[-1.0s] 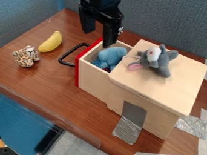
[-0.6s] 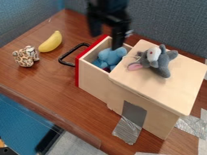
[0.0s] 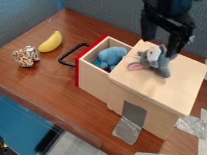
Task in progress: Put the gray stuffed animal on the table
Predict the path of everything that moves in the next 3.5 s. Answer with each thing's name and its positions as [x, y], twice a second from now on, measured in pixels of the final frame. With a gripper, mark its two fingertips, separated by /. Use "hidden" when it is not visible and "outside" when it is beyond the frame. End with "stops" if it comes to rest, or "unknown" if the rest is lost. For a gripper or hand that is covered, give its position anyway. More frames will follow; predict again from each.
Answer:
gray stuffed mouse: [155, 61] [152, 60] [137, 43] [122, 27] [104, 21] [87, 21] [84, 31] [84, 36]
black robot gripper: [148, 40]/[171, 56] [142, 52]/[161, 68] [129, 39]/[145, 51] [115, 25]/[130, 34] [97, 19]/[110, 27] [81, 19]/[93, 26] [79, 27]/[91, 34] [79, 29]/[92, 37]

